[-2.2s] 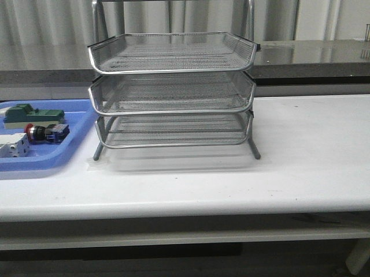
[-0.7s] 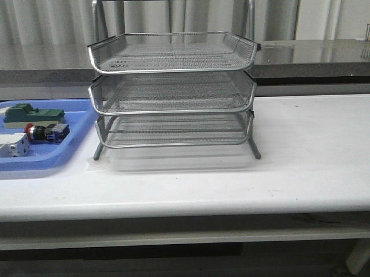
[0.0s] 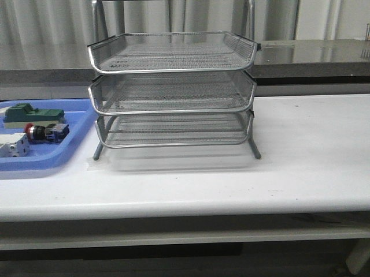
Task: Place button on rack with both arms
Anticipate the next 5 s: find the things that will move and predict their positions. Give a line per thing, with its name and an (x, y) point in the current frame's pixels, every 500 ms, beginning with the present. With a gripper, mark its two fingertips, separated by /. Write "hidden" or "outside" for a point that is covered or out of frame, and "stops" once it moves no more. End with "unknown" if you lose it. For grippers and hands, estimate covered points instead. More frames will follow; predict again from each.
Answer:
silver mesh tray: (172, 93) (172, 93) (172, 93) (172, 93) (172, 92) (172, 92) (171, 100) (171, 110) (170, 114) stops
robot's right gripper: outside (348, 90)/(362, 100) (294, 63)/(315, 86) (253, 91)/(268, 111) (231, 93)/(245, 112) (236, 102)/(239, 107) (237, 118)/(241, 123) (253, 141)/(258, 147) (258, 143)/(263, 149) (253, 142)/(272, 163) (263, 105)/(283, 125)

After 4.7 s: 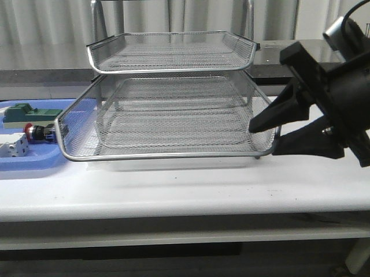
robot's right gripper: (255, 126)/(273, 147) (278, 103)/(300, 123) outside outside outside stops

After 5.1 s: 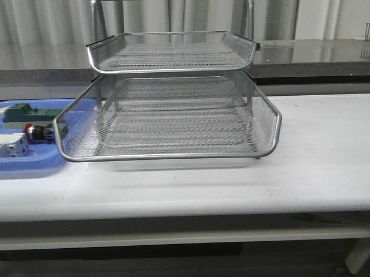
red push button switch: (47, 133) (47, 133) (47, 133) (47, 133) (47, 133) (47, 133) (47, 133) (47, 133) (47, 133) (44, 127) (34, 98)
robot's left gripper: outside outside outside (7, 72)/(19, 90) (16, 98)/(21, 118) (22, 104)/(27, 126) (33, 110)/(38, 131) (35, 108)/(41, 130) (38, 115)/(44, 135) (39, 123)/(42, 133) (24, 82)/(30, 90)

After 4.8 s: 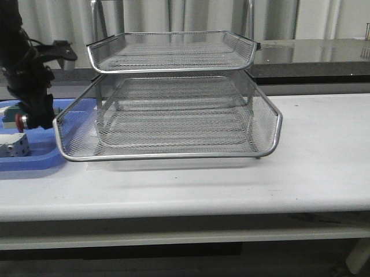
red push button switch: (39, 120) (26, 65) (43, 22) (121, 10) (170, 78) (170, 113) (168, 123) stops
robot's left gripper: (31, 108)/(35, 117) (12, 51)/(19, 58) outside outside (174, 58)/(177, 65) (168, 91)/(171, 102) (167, 90)/(170, 103) (171, 61)/(179, 71) outside outside outside

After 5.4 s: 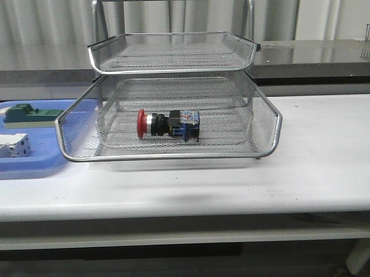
red push button switch: (168, 125) (168, 125) (168, 125) (168, 125) (168, 125) (168, 125) (168, 125) (168, 125) (168, 124) (169, 120) (171, 108)
silver mesh tray: (169, 117) (169, 117) (169, 117) (169, 117) (169, 117) (169, 117) (169, 117) (169, 117) (170, 116) (171, 113) (172, 104)
robot's right gripper: outside outside outside outside outside outside outside (284, 165)/(284, 165) (201, 185)/(201, 185) (169, 198)/(169, 198) (164, 170)/(164, 170)

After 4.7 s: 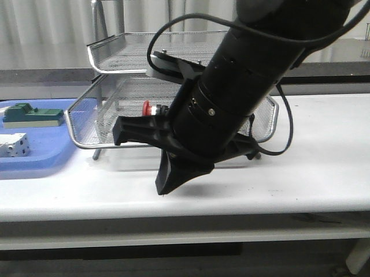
red push button switch: (171, 115) (172, 104) (172, 95) stops
silver mesh tray: (172, 109) (172, 101) (172, 94) stops
robot's right gripper: (162, 189)/(162, 189) (172, 161)/(172, 161) (179, 141)/(179, 141) (178, 152)/(178, 152) (222, 127)/(222, 127) (368, 59)/(368, 59) outside outside outside outside outside

